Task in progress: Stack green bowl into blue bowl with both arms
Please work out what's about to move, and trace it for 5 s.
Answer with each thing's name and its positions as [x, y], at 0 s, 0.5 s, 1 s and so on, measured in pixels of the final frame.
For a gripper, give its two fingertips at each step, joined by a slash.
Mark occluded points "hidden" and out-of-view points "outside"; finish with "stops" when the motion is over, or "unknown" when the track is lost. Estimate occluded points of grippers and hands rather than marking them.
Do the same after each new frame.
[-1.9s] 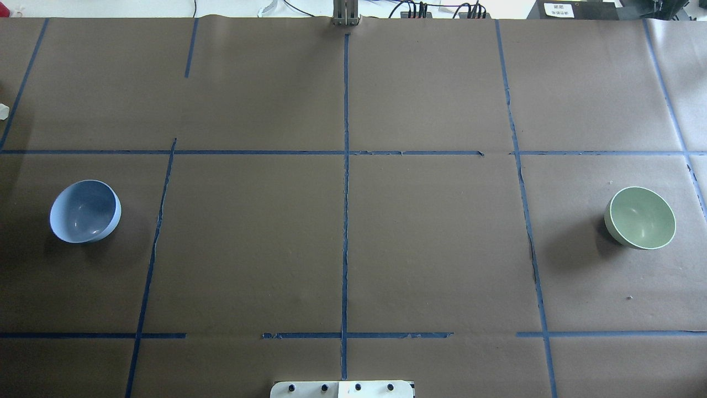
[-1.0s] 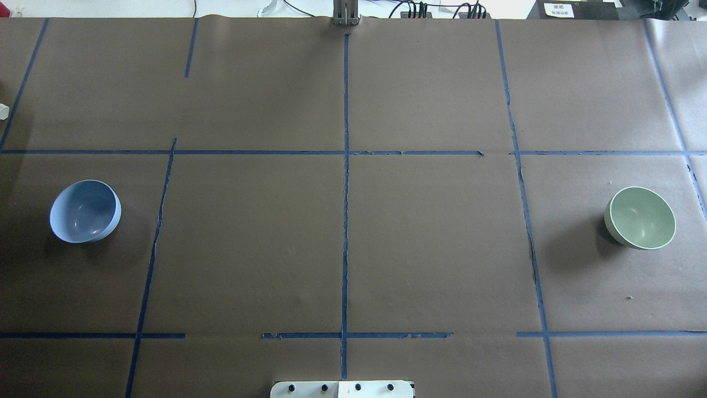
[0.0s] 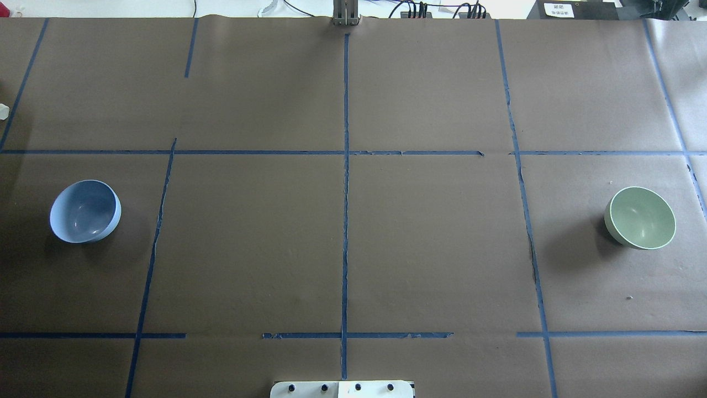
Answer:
blue bowl: [85, 211] [85, 211] [85, 211] [102, 201] [143, 177] [183, 154] [283, 176] [334, 206] [345, 222] stops
robot's left gripper: outside outside [24, 201]/[61, 193] [46, 213]/[77, 207] [76, 206]/[77, 205] [146, 169]/[148, 168] [262, 187]/[264, 186] [311, 226]/[313, 225] [301, 235]/[317, 228] [248, 203]/[290, 185] [169, 184]/[219, 170]
robot's right gripper: outside outside outside outside outside outside outside outside outside outside [703, 179]/outside

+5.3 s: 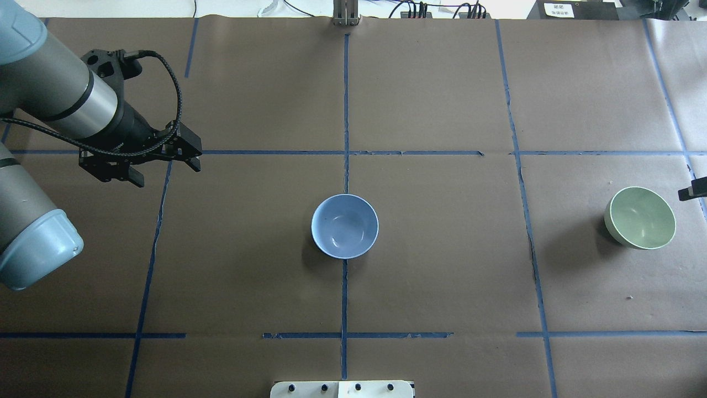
green bowl: [640, 218] [640, 218] [630, 206] [619, 192] [563, 164] [465, 154] [397, 173] [352, 204] [340, 221] stops
robot's left gripper: [146, 181]/[198, 167] [131, 184]/[182, 171] [127, 185]/[178, 173] [128, 187]/[179, 175] [126, 187]/[177, 175] [121, 178]/[170, 168] [43, 161]/[94, 164] [14, 153]/[66, 158] [12, 152]/[64, 158] [12, 153]/[63, 158] outside/[34, 153]
robot's right gripper: [676, 196]/outside [652, 216]/[684, 218] [645, 213]/[666, 216] [647, 208]/[648, 209] [583, 170]/[584, 170] [480, 163]/[481, 163] [395, 176]/[396, 177] [373, 211]/[375, 211] [370, 223]/[373, 223] [359, 214]/[391, 220] [407, 179]/[448, 185]

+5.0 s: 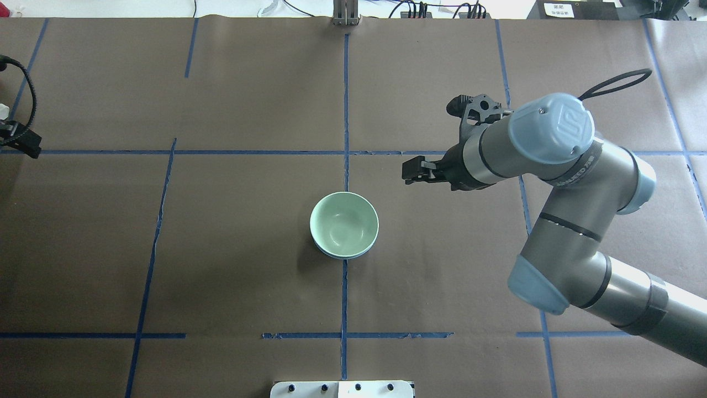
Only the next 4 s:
robot's left gripper: outside/[34, 153] outside outside outside outside outside outside stops
robot's right gripper: [407, 179]/[448, 185] [510, 159]/[551, 154] [638, 152]/[675, 141] [701, 160]/outside outside outside outside outside outside

